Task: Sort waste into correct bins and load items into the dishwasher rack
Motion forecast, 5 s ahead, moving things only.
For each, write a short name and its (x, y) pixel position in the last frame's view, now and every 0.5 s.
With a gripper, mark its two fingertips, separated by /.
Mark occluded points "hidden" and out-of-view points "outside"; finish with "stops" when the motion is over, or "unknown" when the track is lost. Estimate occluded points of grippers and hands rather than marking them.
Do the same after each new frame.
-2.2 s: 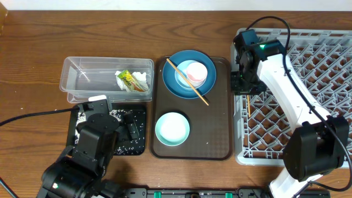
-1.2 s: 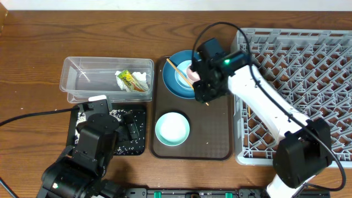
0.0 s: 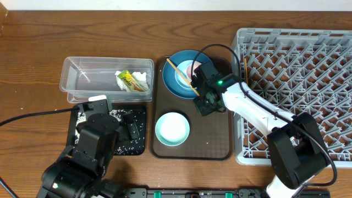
wooden chopstick: (188, 82) (187, 81) (192, 76) (214, 62) (240, 66) (247, 76) (248, 80) (248, 87) (247, 87) hidden hidden
robot's right gripper: (202, 108)/(206, 106) (204, 107)/(204, 107) (197, 102)/(197, 102) (211, 87)/(211, 87) (250, 96)/(250, 96) (251, 105)/(251, 105) (250, 109)/(250, 109) (248, 109)/(252, 109) (233, 96)/(238, 96) (198, 79)/(209, 78) (187, 88)/(203, 84)

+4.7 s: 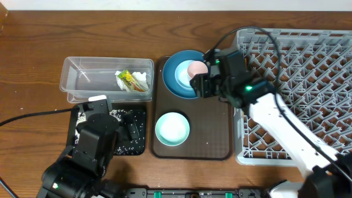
robot's left gripper: (105, 117)/(135, 113) (105, 117)/(135, 113) (105, 117)/(135, 113) (105, 117)/(135, 113) (105, 117)/(135, 112) (115, 112)/(140, 110) (163, 93)/(178, 92) (188, 66)/(203, 65) (188, 72)/(201, 72) (189, 72)/(199, 71) (188, 73)/(189, 73)
robot's right gripper: (190, 83)/(205, 80) (189, 93)/(205, 89) (219, 97)/(247, 92) (227, 99)/(257, 96) (225, 99)/(255, 95) (225, 96)/(255, 92) (234, 92)/(265, 89) (247, 91)/(279, 91) (246, 86)/(278, 87) stops

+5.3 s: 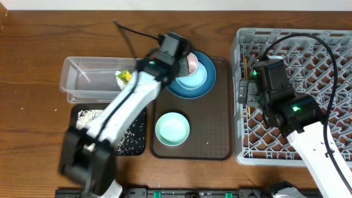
pink cup: (186, 64) (183, 60) (196, 75) (214, 93) (219, 98) (222, 99) (222, 97) (222, 96) (257, 74) (268, 59) (260, 59)
robot's left gripper: (181, 64)/(181, 63) (172, 61)/(172, 60) (190, 76)/(190, 76) (207, 91)/(208, 91) (212, 96)/(212, 96) (213, 96)/(213, 96) (215, 100)/(216, 100) (212, 96)/(217, 97) (171, 68)/(185, 64) (168, 67)/(184, 63) (168, 67)/(184, 63)
robot's right gripper: (246, 86)/(278, 87) (216, 103)/(238, 85) (218, 124)/(231, 93) (217, 123)/(228, 89) (217, 121)/(225, 91) (220, 112)/(225, 97) (220, 110)/(225, 93) (220, 109)/(226, 92) (247, 87)/(261, 82) (260, 70)/(276, 69) (253, 70)/(268, 69)

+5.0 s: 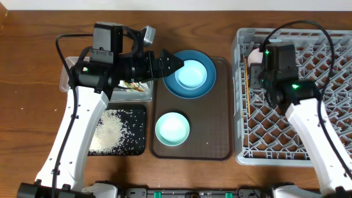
pink cup: (260, 59) (260, 64) (256, 67) (254, 69) (254, 72) stops
robot's left gripper: (168, 67)/(184, 63) (168, 67)/(184, 63) (168, 67)/(184, 63) (168, 67)/(184, 63) (168, 67)/(184, 63) (168, 67)/(184, 63) (168, 63)/(184, 60) (178, 68)/(190, 67) (183, 74)/(196, 74) (179, 77)/(190, 76) (179, 79)/(184, 78)
robot's right gripper: (253, 70)/(268, 69) (254, 73)/(268, 73) (248, 75)/(266, 76) (246, 76)/(267, 76) (244, 71)/(272, 71) (219, 77)/(244, 74) (222, 84)/(246, 80) (230, 85)/(257, 82) (231, 87)/(258, 84) stops

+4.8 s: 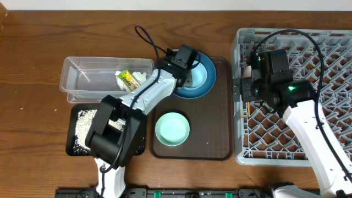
light blue bowl: (191, 75) (194, 78) (189, 78) (196, 94) (207, 98) (211, 97) (214, 97) (221, 92) (241, 68) (283, 53) (337, 52)
robot's left gripper: (176, 79)/(187, 78) (181, 78)/(182, 78) (174, 78)/(174, 78) (181, 94)/(181, 94) (193, 94)/(194, 94) (197, 94)/(198, 94) (202, 93)/(203, 93) (203, 91)/(211, 92) (198, 83)/(222, 88) stops
robot's right gripper: (232, 88)/(260, 84) (233, 88)/(261, 84) (223, 84)/(248, 80) (218, 86)/(229, 83) (222, 92)/(232, 90) (220, 95)/(227, 93) (227, 94)/(230, 94) (236, 89)/(236, 89) (258, 65)/(258, 65) (317, 45)/(317, 45) outside

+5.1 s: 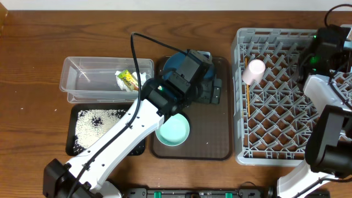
light blue bowl: (348, 52) (342, 54) (333, 56) (318, 56) (310, 61) stops
robot's left gripper: (197, 83)/(224, 88) (197, 83)/(224, 88) (197, 83)/(224, 88) (197, 83)/(224, 88) (197, 83)/(224, 88) (197, 83)/(224, 88) (197, 83)/(224, 88) (197, 83)/(224, 88) (198, 78)/(225, 83) (91, 74)/(120, 63) (55, 102)/(84, 83)
robot's right gripper: outside outside (341, 53)/(341, 53) (315, 49)/(320, 48) (288, 45)/(292, 44) (300, 35)/(300, 35) (331, 50)/(331, 50) (320, 61)/(320, 61) (292, 57)/(293, 57) (205, 81)/(211, 80) (163, 126)/(170, 121)

